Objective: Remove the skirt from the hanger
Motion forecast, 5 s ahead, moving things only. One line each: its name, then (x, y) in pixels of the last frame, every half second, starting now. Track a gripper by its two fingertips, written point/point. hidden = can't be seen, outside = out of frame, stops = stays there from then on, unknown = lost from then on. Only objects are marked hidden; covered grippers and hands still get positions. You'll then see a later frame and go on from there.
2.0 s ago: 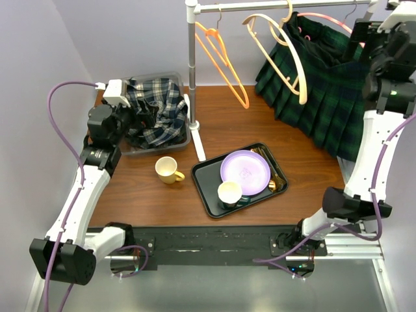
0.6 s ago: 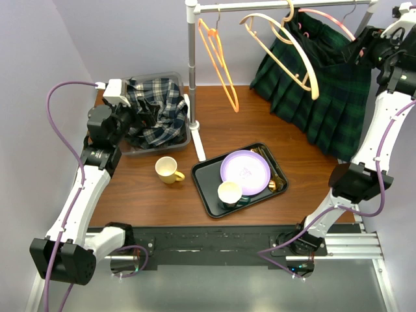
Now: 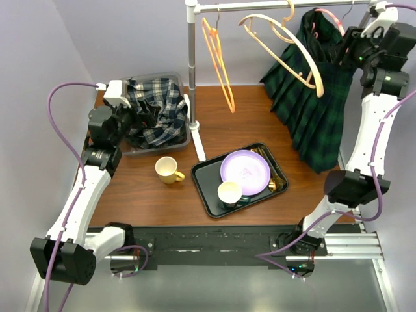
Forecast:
green plaid skirt: (313, 89) (315, 92) (319, 90) (316, 89) (319, 89) (321, 89) (327, 104) (330, 132) (332, 143) (328, 144) (328, 141)
pink wavy hanger: (332, 36) (336, 36) (334, 34) (335, 32) (338, 29) (342, 28) (350, 38) (363, 64) (373, 77) (368, 80) (367, 78)
beige hanger: (285, 51) (279, 52) (282, 50) (280, 51) (280, 50) (282, 48) (281, 51) (281, 53) (274, 54) (271, 50) (274, 54)
robot's left gripper: (137, 106)/(159, 106) (137, 106)/(159, 106) (137, 106)/(159, 107) (137, 106)/(159, 107) (137, 106)/(159, 106) (137, 106)/(159, 106) (138, 103)/(160, 105) (176, 103)/(196, 116) (269, 135)/(285, 162) (316, 154)/(331, 183) (332, 164)/(340, 177)
robot's right gripper: (330, 49)/(343, 49) (336, 46)/(340, 46) (337, 44)/(339, 44) (341, 36)/(343, 36) (342, 34)/(344, 34) (345, 30)/(347, 30) (354, 46)/(357, 47) (365, 79)/(367, 80) (373, 87)/(376, 88) (368, 90)/(370, 92) (364, 91)/(366, 92)

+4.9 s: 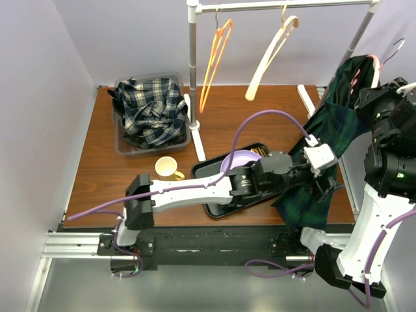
green plaid skirt: (327, 144) (331, 130) (335, 92) (308, 81) (298, 85) (290, 86) (291, 89) (327, 115) (327, 125) (331, 123) (314, 112)
pink wavy hanger: (366, 81) (371, 69) (381, 43) (361, 39) (354, 39) (344, 40) (348, 43) (368, 55) (366, 70) (369, 67) (355, 64)
beige hanger: (272, 53) (278, 55) (281, 53) (274, 54) (270, 51) (269, 51) (268, 50) (274, 53) (278, 54) (279, 51) (272, 46)
robot's left gripper: (329, 158)/(343, 184) (326, 155)/(326, 155) (300, 121)/(300, 121) (270, 110)/(270, 110) (264, 116)/(264, 116) (258, 119)/(258, 119) (258, 119)/(262, 122) (289, 145)/(309, 176) (325, 148)/(346, 182) (334, 156)/(334, 156) (294, 136)/(294, 136)
robot's right gripper: (365, 91)/(367, 92) (372, 77)/(374, 78) (384, 61)/(386, 62) (365, 61)/(367, 63) (366, 53)/(368, 54) (355, 55)/(356, 56) (359, 56)/(360, 57) (382, 60)/(384, 61) (363, 72)/(365, 73) (367, 71)/(368, 72) (353, 63)/(355, 65)

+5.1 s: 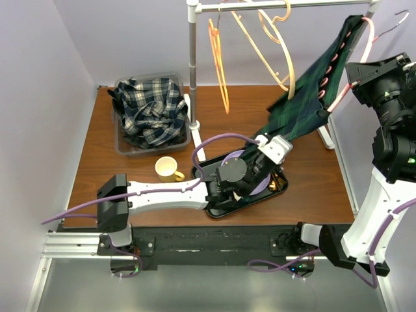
green plaid skirt: (306, 107) (297, 107) (289, 96) (268, 104) (233, 141) (192, 136) (170, 107) (155, 93) (124, 77) (133, 72) (138, 97)
pink wavy hanger: (348, 63) (352, 66) (358, 61) (368, 62) (379, 74) (371, 83) (353, 87) (351, 107) (342, 117) (337, 117) (330, 116)
beige hanger: (268, 44) (268, 51) stops
robot's left gripper: (292, 134)/(292, 134) (275, 130)/(275, 130) (255, 126)/(256, 126) (268, 81)/(269, 81) (252, 93)/(252, 94) (135, 48)/(136, 48) (139, 32)/(139, 32) (119, 18)/(119, 18) outside outside (133, 65)/(133, 65)
robot's right gripper: (353, 64)/(354, 66) (353, 63)/(354, 64) (370, 44)/(372, 46) (383, 55)/(385, 57) (400, 57)/(402, 58) (400, 65)/(402, 65) (363, 75)/(365, 76) (356, 96)/(358, 97) (346, 103)/(348, 105) (342, 103)/(344, 104) (338, 102)/(340, 103)

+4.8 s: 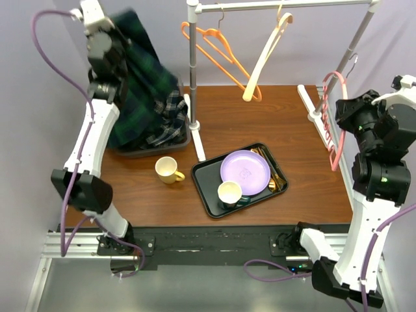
green plaid skirt: (138, 88) (137, 112) (138, 112) (139, 112) (141, 112) (141, 113) (140, 114) (140, 115) (140, 115) (140, 115) (142, 110)
pink wavy hanger: (335, 117) (324, 115) (324, 91) (332, 78) (338, 65) (344, 56) (341, 54) (337, 52) (339, 49) (337, 46) (338, 44)
robot's left gripper: (113, 23)/(113, 23) (149, 112)/(149, 112) (153, 116)/(158, 113) (149, 114)/(164, 106) (145, 97)/(162, 87) (127, 94)/(146, 82) (92, 112)/(106, 93) (86, 145)/(93, 124) (98, 145)/(104, 126) (105, 139)/(106, 135) (104, 88)/(104, 88)
robot's right gripper: (340, 102)/(342, 103) (327, 99)/(328, 100) (327, 74)/(329, 74) (338, 61)/(340, 61) (343, 47)/(345, 48) (349, 40)/(351, 41) (349, 34)/(351, 35) (338, 38)/(354, 46) (331, 63)/(355, 73) (316, 74)/(337, 82) (312, 76)/(331, 82)

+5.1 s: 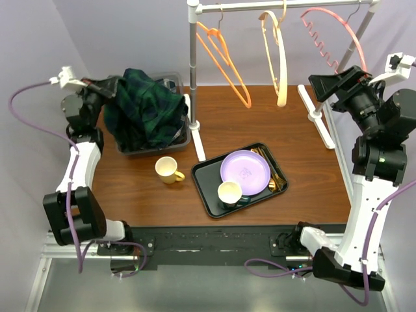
beige hanger: (276, 55) (276, 55) (280, 52) (278, 51) (278, 50) (280, 48) (280, 48) (278, 50) stops
robot's left gripper: (115, 77)/(115, 77) (152, 120)/(152, 120) (140, 106)/(154, 98) (105, 112)/(121, 100) (123, 119)/(124, 118) (144, 116)/(144, 116) (126, 105)/(144, 97) (158, 93)/(165, 91) (151, 113)/(164, 108) (137, 96)/(157, 96) (158, 126)/(173, 132)
robot's right gripper: (312, 77)/(330, 84) (309, 83)/(328, 89) (308, 85)/(327, 92) (308, 87)/(327, 93) (309, 86)/(328, 92) (309, 86)/(328, 92) (308, 87)/(328, 93) (308, 88)/(328, 94) (308, 89)/(328, 95) (301, 95)/(320, 101) (279, 131)/(299, 136)

